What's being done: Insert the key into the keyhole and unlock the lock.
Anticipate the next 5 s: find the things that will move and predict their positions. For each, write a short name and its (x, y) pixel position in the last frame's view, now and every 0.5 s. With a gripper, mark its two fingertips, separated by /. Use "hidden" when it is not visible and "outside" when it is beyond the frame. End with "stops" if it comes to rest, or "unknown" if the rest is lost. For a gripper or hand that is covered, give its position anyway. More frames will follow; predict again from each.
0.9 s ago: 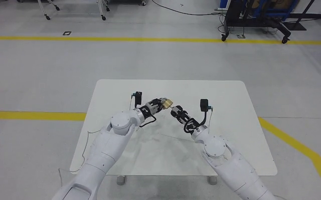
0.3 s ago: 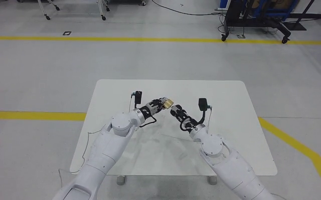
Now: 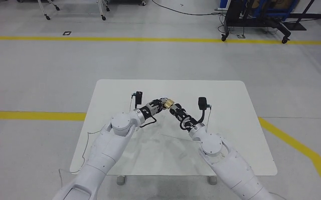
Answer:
small metal key: (172, 107) (170, 106) (166, 105) (166, 105) (167, 105) (168, 103) (170, 106) (171, 108) (171, 109) (172, 108) (173, 114)
robot's left gripper: (168, 100)/(168, 100) (166, 98)/(166, 98) (164, 99)/(164, 99) (167, 100)/(167, 100) (168, 100)/(168, 100) (165, 94)/(165, 94) (171, 100)/(171, 100) (171, 100)/(170, 100) (171, 100)/(171, 100) (170, 98)/(170, 98) (167, 94)/(167, 94)
robot's right gripper: (172, 105)/(172, 105) (173, 98)/(177, 108) (184, 95)/(181, 106) (172, 100)/(169, 102) (167, 99)/(167, 99) (171, 103)/(169, 107) (174, 108)/(167, 118) (172, 107)/(167, 114) (169, 109)/(169, 109) (172, 106)/(172, 106) (171, 106)/(170, 107)

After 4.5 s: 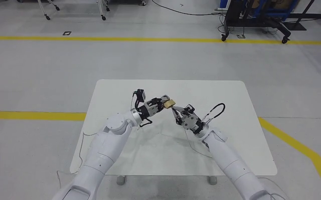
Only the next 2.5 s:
brass padlock: (169, 102) (169, 109) (170, 115) (172, 117) (175, 118) (176, 118)
small metal key: (172, 108) (173, 114) (174, 120) (174, 123) stops
robot's left gripper: (170, 98)/(170, 98) (167, 94)/(167, 94) (168, 103)/(168, 103) (172, 116)/(172, 116) (167, 114)/(183, 110) (164, 99)/(184, 107)
robot's right gripper: (172, 106)/(172, 106) (171, 106)/(170, 107) (205, 96)/(190, 111) (220, 96)/(203, 109) stops

